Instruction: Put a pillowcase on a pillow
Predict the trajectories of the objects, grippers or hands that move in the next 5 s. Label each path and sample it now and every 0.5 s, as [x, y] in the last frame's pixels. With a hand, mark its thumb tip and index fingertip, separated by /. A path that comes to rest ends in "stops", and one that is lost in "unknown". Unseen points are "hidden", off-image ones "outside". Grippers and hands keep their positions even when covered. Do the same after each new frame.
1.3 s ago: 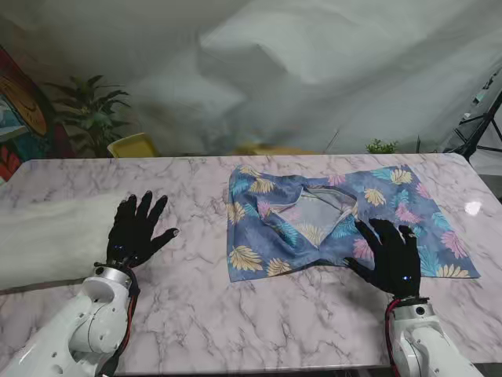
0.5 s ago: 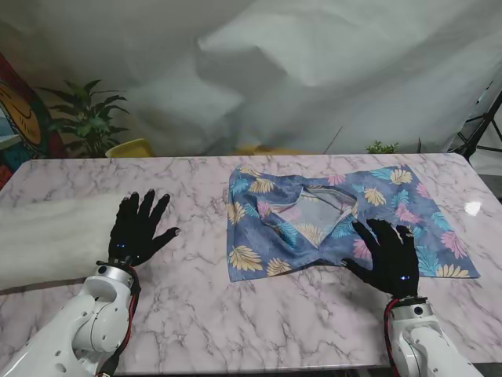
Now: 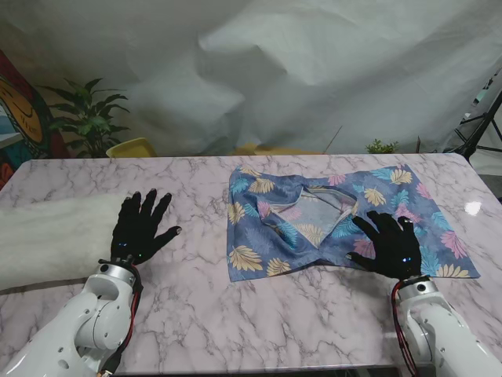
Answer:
blue leaf-patterned pillowcase: [344, 222] [344, 222] [344, 222] [344, 222] [344, 222] [343, 222] [340, 223] [334, 226] [328, 230] [326, 234] [325, 236]
left black robot hand: [180, 229]/[169, 194] [180, 229]/[170, 194] [181, 229]/[171, 195] [182, 229]/[171, 195] [182, 229]/[171, 195] [181, 229]/[171, 194] [181, 228]/[171, 194] [181, 229]/[172, 196] [179, 230]/[171, 198] [140, 236]/[134, 192] [90, 272]/[86, 223]
right black robot hand: [347, 256]/[354, 218] [345, 244]/[344, 211] [342, 231]/[335, 204] [340, 223]/[328, 202] [343, 227]/[332, 215] [343, 223]/[335, 218] [339, 219]/[330, 213] [337, 220]/[326, 213] [334, 224]/[321, 215] [330, 242]/[315, 233] [332, 245]/[318, 236]

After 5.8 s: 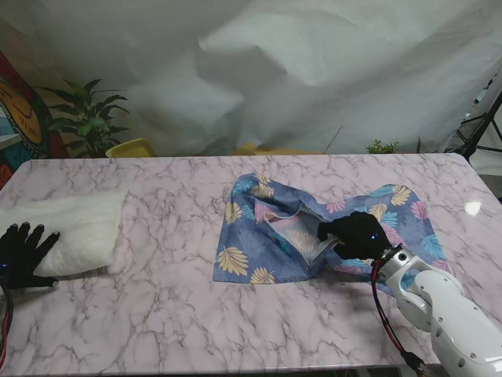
blue leaf-patterned pillowcase: [325, 236] [325, 236] [325, 237] [323, 238] [322, 241] [322, 242] [322, 242] [322, 242] [323, 245] [325, 249] [328, 252]
white pillow: [53, 237] [55, 232] [78, 228] [136, 208] [201, 204] [225, 211] [209, 223] [229, 230] [246, 227] [251, 222] [253, 222]
left black robot hand: [56, 283]/[58, 234] [61, 261]/[75, 237] [90, 243]/[97, 220] [141, 217]/[152, 196] [199, 213]/[211, 191] [219, 219]/[232, 198] [200, 228]/[217, 210] [220, 236]/[239, 221] [238, 233]/[257, 220] [252, 236]/[269, 223] [259, 235]/[273, 220]
right black robot hand: [334, 247]/[322, 239] [333, 250]/[321, 242] [331, 245]/[318, 237] [325, 225]/[310, 217] [318, 225]/[303, 218] [321, 230]/[306, 222] [322, 230]/[308, 223] [320, 233]/[305, 226] [313, 243]/[297, 236] [306, 251]/[289, 246] [302, 253]/[286, 248]

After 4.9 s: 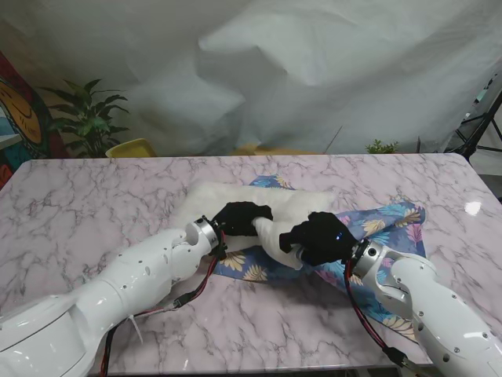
blue leaf-patterned pillowcase: [327, 251] [330, 257] [333, 264] [337, 267] [338, 268] [338, 269] [338, 267] [338, 264] stops
white pillow: [253, 221] [253, 226] [253, 231] [254, 233] [254, 234] [254, 234] [254, 234] [252, 234] [247, 236] [249, 238] [255, 239]
left black robot hand: [258, 233]/[272, 218] [263, 242]/[276, 225] [268, 251]/[279, 231] [270, 258]/[278, 236] [270, 260]/[278, 239] [270, 261]/[278, 240] [270, 261]/[278, 240] [270, 263]/[278, 240] [267, 263]/[272, 239] [275, 277]/[274, 252] [283, 285]/[282, 261]
right black robot hand: [301, 254]/[285, 251] [303, 246]/[291, 239] [305, 238]/[297, 227] [318, 236]/[312, 221] [328, 252]/[323, 227] [341, 259]/[334, 239] [342, 237]/[329, 224] [335, 218]/[320, 199] [338, 208]/[325, 189] [341, 207]/[330, 190] [344, 206]/[333, 190]

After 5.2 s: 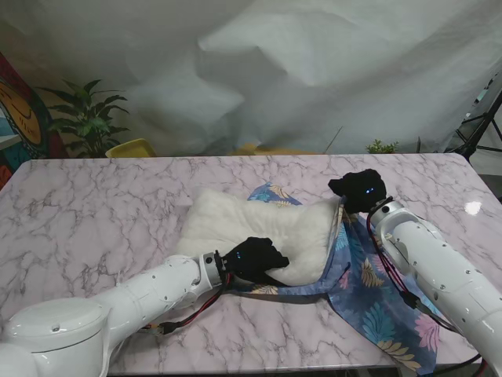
blue leaf-patterned pillowcase: [340, 262] [340, 260] [338, 256] [332, 250] [328, 246] [328, 246] [327, 244] [326, 241] [326, 239] [327, 238] [322, 235]
white pillow: [259, 239] [259, 239] [264, 239] [263, 239] [258, 237] [257, 236] [255, 234] [255, 232] stops
left black robot hand: [287, 287]/[288, 263] [285, 280]/[289, 257] [291, 273]/[298, 252] [292, 266]/[300, 245] [287, 261]/[294, 240] [287, 259]/[293, 238] [286, 254]/[292, 234] [284, 252]/[291, 225] [274, 260]/[280, 219] [252, 272]/[255, 226] [252, 259]/[255, 226]
right black robot hand: [344, 206]/[333, 190] [330, 203]/[319, 188] [311, 208]/[299, 194] [302, 217]/[289, 201] [299, 226]/[288, 203] [301, 240]/[297, 206] [306, 248]/[311, 217] [298, 248]/[301, 226] [301, 239]/[299, 222] [302, 239]/[300, 222] [299, 235]/[297, 218]

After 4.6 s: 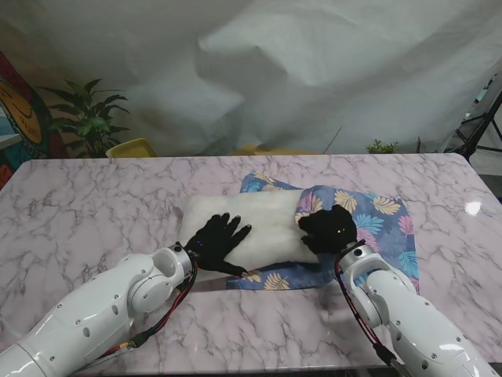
blue leaf-patterned pillowcase: [327, 238] [321, 233] [316, 229] [312, 226] [307, 222] [304, 221] [309, 229] [311, 234] [311, 235] [308, 233] [305, 227]
white pillow: [256, 230] [256, 228] [257, 226] [258, 224] [260, 222] [261, 221] [262, 228] [262, 231] [261, 232] [259, 231] [259, 227]
left black robot hand: [247, 274]/[250, 227] [253, 255]/[256, 226] [258, 244]/[260, 222] [263, 237]/[261, 215] [267, 231]/[262, 209] [263, 228]/[261, 204] [271, 239]/[269, 217] [272, 245]/[272, 223] [271, 246]/[271, 224] [268, 244]/[268, 222] [270, 238]/[266, 217]
right black robot hand: [302, 239]/[300, 221] [299, 234]/[297, 217] [291, 232]/[291, 214] [281, 230]/[282, 212] [271, 229]/[274, 211] [260, 240]/[261, 223] [271, 231]/[279, 211] [296, 217]/[284, 196] [295, 220]/[281, 208] [283, 221]/[275, 214] [273, 220]/[263, 210]

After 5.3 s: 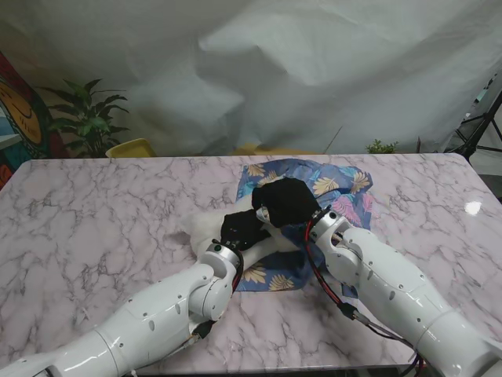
blue leaf-patterned pillowcase: [303, 223] [303, 229] [294, 225] [293, 224] [293, 215] [270, 205] [265, 203] [264, 203] [264, 203] [266, 195] [268, 195]
white pillow: [259, 225] [259, 229] [251, 229] [255, 235] [259, 242] [277, 254] [275, 254] [275, 254] [275, 254] [285, 230] [287, 228]
left black robot hand: [271, 234]/[265, 214] [275, 241]/[275, 220] [268, 240]/[265, 218] [276, 248]/[270, 226] [293, 252]/[285, 237] [303, 258]/[300, 247] [289, 232]/[288, 222] [265, 226]/[275, 220] [250, 248]/[267, 231] [265, 251]/[277, 229] [243, 224]/[240, 195]
right black robot hand: [267, 219]/[256, 207] [285, 227]/[275, 208] [337, 251]/[327, 221] [322, 252]/[321, 234] [322, 234]/[321, 214] [318, 224]/[315, 203] [321, 223]/[324, 194] [291, 267]/[289, 230] [263, 315]/[252, 276] [282, 295]/[268, 239] [300, 277]/[281, 242]

